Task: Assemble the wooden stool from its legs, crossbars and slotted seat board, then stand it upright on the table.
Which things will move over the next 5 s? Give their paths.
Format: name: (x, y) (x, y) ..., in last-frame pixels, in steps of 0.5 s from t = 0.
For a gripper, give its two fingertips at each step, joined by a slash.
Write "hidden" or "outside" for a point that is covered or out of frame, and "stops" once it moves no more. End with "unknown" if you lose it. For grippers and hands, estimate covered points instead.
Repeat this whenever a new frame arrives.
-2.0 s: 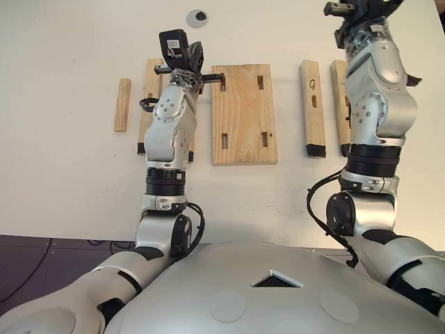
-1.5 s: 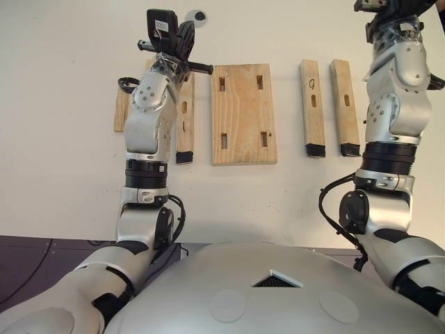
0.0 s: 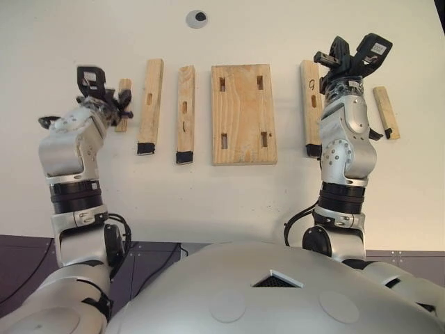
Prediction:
plain wooden crossbar: (123, 105) (123, 105) (149, 20) (201, 2) (253, 3) (270, 4) (338, 9) (388, 45) (382, 70) (378, 67) (371, 80)
left gripper: (113, 91)/(129, 90) (120, 113)/(130, 111) (140, 19)/(154, 19) (193, 0)/(213, 0) (241, 1)/(259, 15) (237, 6)/(256, 21) (208, 5)/(234, 20) (149, 21)/(170, 22) (147, 28)/(166, 29) (143, 38)/(162, 38) (144, 38)/(162, 38)
right gripper: (337, 37)/(341, 38) (337, 38)/(341, 39) (313, 21)/(320, 22) (281, 6)/(295, 6) (259, 0)/(275, 0) (283, 0)/(295, 0) (362, 3)/(372, 4) (403, 23)/(411, 26) (396, 51)/(405, 54) (392, 47)/(401, 49) (382, 62)/(392, 64)

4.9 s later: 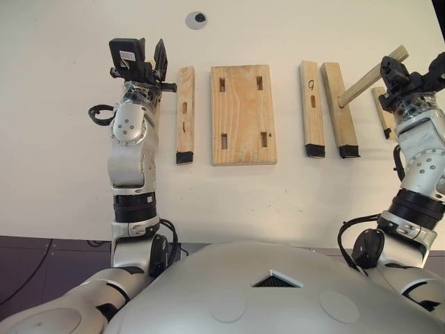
plain wooden crossbar: (373, 77) (364, 92) (366, 93) (369, 92) (350, 64) (314, 19) (307, 4) (271, 14) (238, 59) (245, 93) (255, 109)
wooden leg marked 9: (313, 109) (313, 109) (313, 109) (307, 109) (304, 109) stops
wooden leg with black tip: (340, 110) (344, 118) (343, 119) (344, 117) (331, 91) (306, 48) (290, 40) (236, 51) (190, 72) (188, 91) (202, 102)
left gripper: (143, 38)/(162, 38) (145, 39)/(163, 39) (143, 55)/(160, 53) (143, 56)/(159, 53) (160, 37)/(181, 34) (190, 10)/(218, 10) (202, 0)/(233, 0) (181, 0)/(202, 0) (175, 21)/(187, 31) (189, 53)/(196, 79) (210, 76)/(215, 107)
right gripper: (385, 58)/(394, 60) (368, 78)/(381, 81) (345, 115)/(364, 111) (340, 132)/(362, 125) (328, 111)/(349, 100) (303, 74)/(322, 55) (295, 73)/(309, 50) (316, 65)/(331, 50) (369, 13)/(381, 11) (373, 6)/(382, 5) (364, 18)/(372, 17)

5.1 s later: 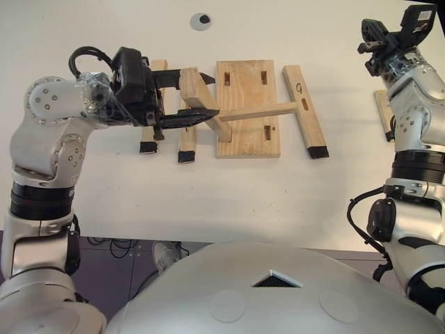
slotted wooden seat board: (248, 109) (240, 97) stops
plain wooden crossbar: (257, 111) (245, 95) stops
wooden leg marked 1: (185, 115) (185, 115) (185, 115) (183, 115) hidden (212, 1) (238, 6) (271, 12) (303, 17) (300, 49) (303, 60)
wooden leg with black tip: (205, 104) (192, 83) stops
left gripper: (215, 80)/(220, 112) (183, 80)/(194, 110) (169, 119)/(191, 127) (172, 117)/(189, 119) (165, 20)/(179, 20) (205, 0)/(216, 0) outside outside outside outside outside
right gripper: (363, 21)/(370, 19) (359, 27)/(365, 25) (362, 45)/(368, 44) (359, 45)/(365, 45) outside outside outside outside outside (325, 5)/(337, 0) (323, 17)/(332, 6)

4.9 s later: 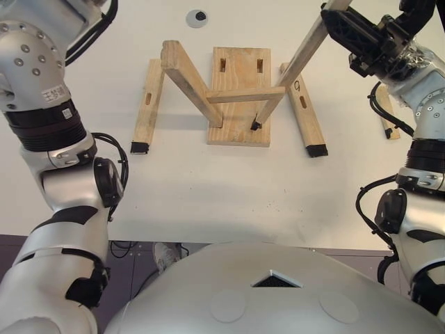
slotted wooden seat board: (240, 97) (240, 97) (240, 97) (238, 97) (235, 97) (232, 96) (227, 95) (227, 91) (225, 88) (221, 84) (232, 95)
plain wooden crossbar: (245, 95) (245, 95) (245, 95) (241, 94) (237, 93) (231, 92) (221, 89) (218, 84) (216, 81) (217, 80) (209, 83)
wooden leg marked 1: (301, 59) (312, 62) (309, 66) (301, 72) (292, 77) (281, 81) (264, 79) (262, 78) (262, 82) (265, 93) (245, 98)
wooden leg with black tip: (192, 83) (192, 83) (191, 83) (187, 83) (184, 82) (178, 80) (168, 71) (166, 60) (167, 51) (170, 44) (170, 45)
left gripper: outside outside outside outside outside (215, 59)/(218, 64) (205, 72)/(209, 76) outside outside (175, 58)/(178, 63) (172, 54)/(175, 59)
right gripper: (321, 13)/(332, 3) (332, 34)/(335, 17) (324, 48)/(327, 25) (310, 60)/(313, 35) (296, 73)/(300, 45) (280, 82)/(284, 52) (260, 82)/(266, 55) (268, 100)/(277, 80) (271, 105)/(280, 91) (267, 88)/(271, 81) (252, 82)/(255, 78)

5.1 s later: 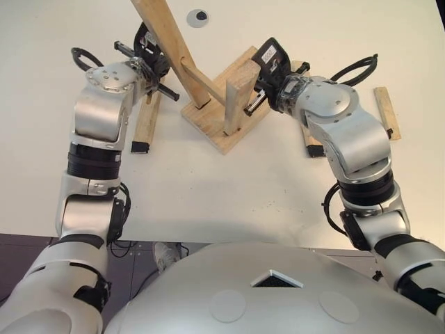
slotted wooden seat board: (236, 99) (251, 111) (254, 111) (248, 112) (242, 113) (247, 108) stops
plain wooden crossbar: (207, 83) (211, 70) (211, 68) (221, 45) (231, 34) (249, 27) stops
wooden crossbar with black corner: (387, 113) (387, 113) (387, 113) hidden (387, 113) (387, 113) (387, 113) (386, 109) (385, 102) hidden hidden
wooden leg marked 1: (238, 98) (215, 102) (216, 102) (192, 56) (194, 38) (213, 30) stops
wooden leg marked 9: (309, 109) (321, 111) (321, 111) (326, 112) stops
wooden leg with black tip: (170, 46) (201, 31) (202, 31) (241, 27) (264, 30) (283, 29) stops
left gripper: (171, 53)/(175, 57) (184, 29)/(188, 33) (195, 148)/(197, 152) (202, 118)/(205, 122) (201, 99)/(204, 102) (195, 71)/(199, 73) (164, 44)/(170, 45) (160, 30)/(166, 31) (170, 7)/(176, 8) outside outside
right gripper: (248, 83)/(250, 79) (228, 90)/(231, 86) (274, 70)/(277, 66) (270, 88)/(273, 83) (268, 99)/(270, 95) (317, 77)/(326, 72) (376, 77)/(398, 71) (377, 116)/(395, 111) (357, 85)/(370, 81) (294, 14)/(308, 14) (270, 6)/(290, 0)

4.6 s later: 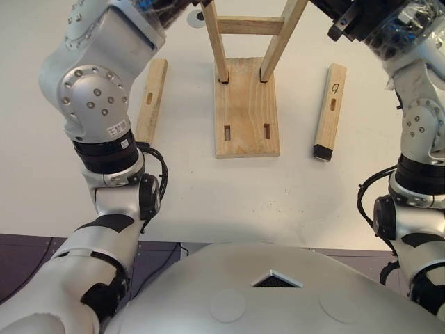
wooden crossbar with black corner: hidden hidden (243, 1) (144, 25) (113, 61) (127, 77) (135, 82) (136, 81) (138, 83) (109, 25) hidden
wooden leg with black tip: (149, 106) (149, 106) (149, 106) (149, 106) (149, 106) (149, 107) (150, 108) (151, 109) (152, 109) (133, 54) (189, 28)
left gripper: outside outside outside (70, 7)/(82, 3) (86, 31)/(97, 28) (105, 53)/(117, 50) (118, 63)/(132, 60) (135, 94)/(159, 100) (130, 130)/(156, 142) (114, 79)/(137, 85) (180, 35)/(207, 38)
right gripper: (282, 0)/(296, 0) (267, 8)/(289, 0) (253, 15)/(283, 0) (341, 14)/(365, 0) outside outside outside outside outside outside outside

